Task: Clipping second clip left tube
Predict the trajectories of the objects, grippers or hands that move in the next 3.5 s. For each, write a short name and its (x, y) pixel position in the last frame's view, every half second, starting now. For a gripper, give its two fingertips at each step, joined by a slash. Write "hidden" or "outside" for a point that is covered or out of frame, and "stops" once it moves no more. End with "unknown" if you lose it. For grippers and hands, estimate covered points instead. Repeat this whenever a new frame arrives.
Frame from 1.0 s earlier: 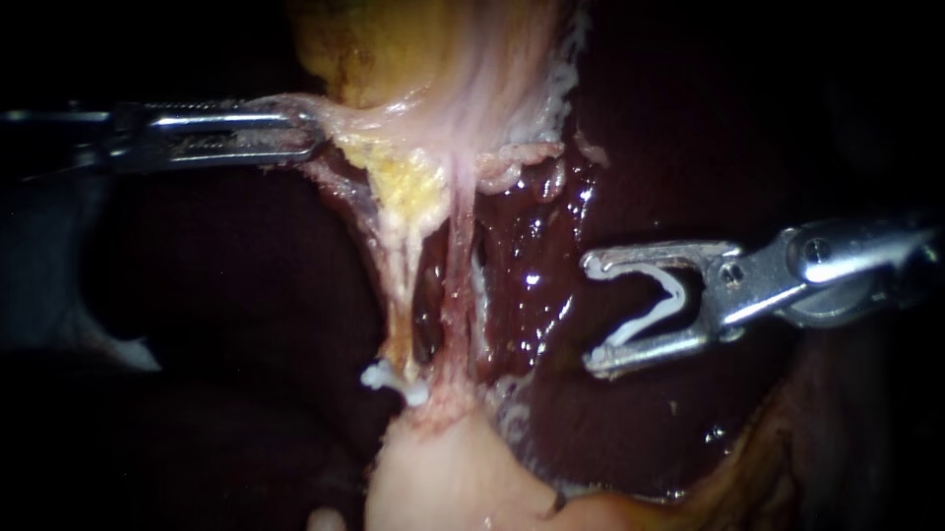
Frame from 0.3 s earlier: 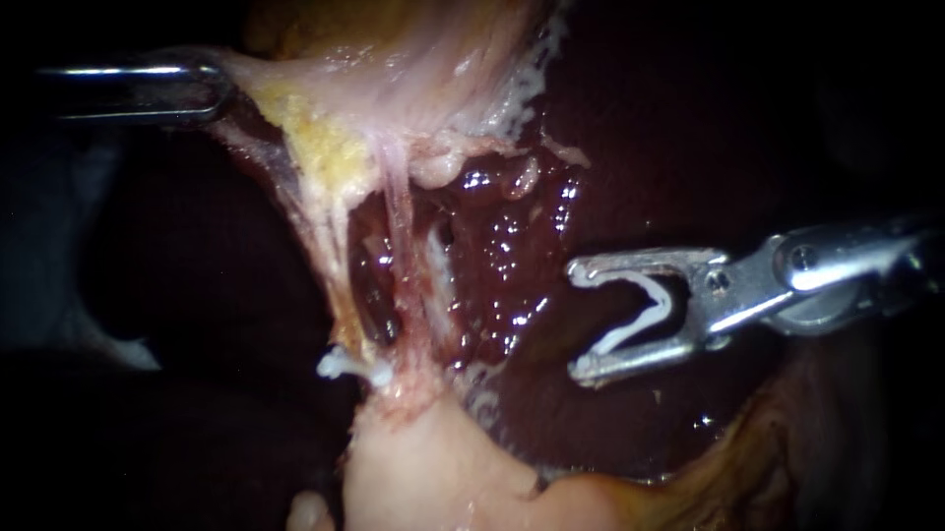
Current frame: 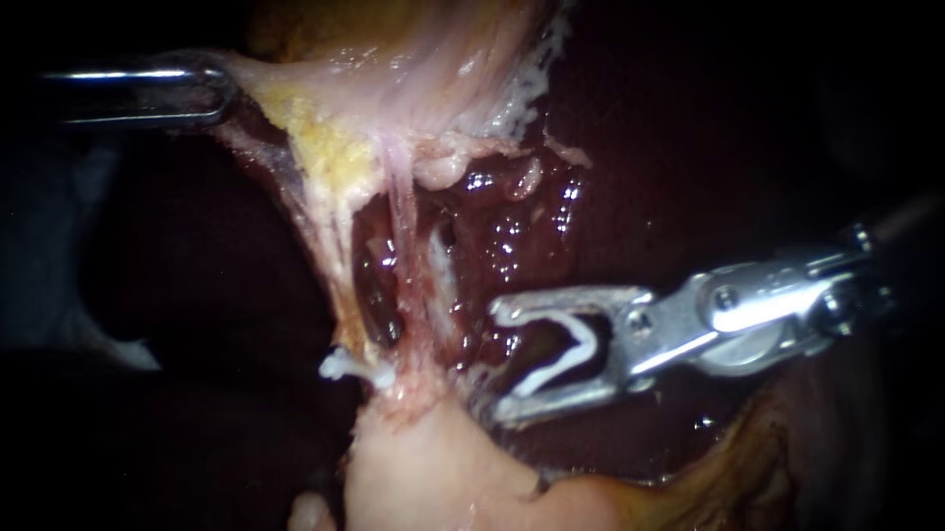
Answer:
white surgical clip: (554, 353) (433, 345) (412, 338) (385, 372) (357, 406) (333, 433) (323, 427) (318, 419)
right gripper: (493, 308)/(498, 414) (382, 310)/(375, 401) (365, 305)/(360, 392) (334, 339)/(332, 428) (304, 373)/(304, 463) (278, 402)/(280, 485) (271, 411)/(271, 457) (267, 413)/(266, 436)

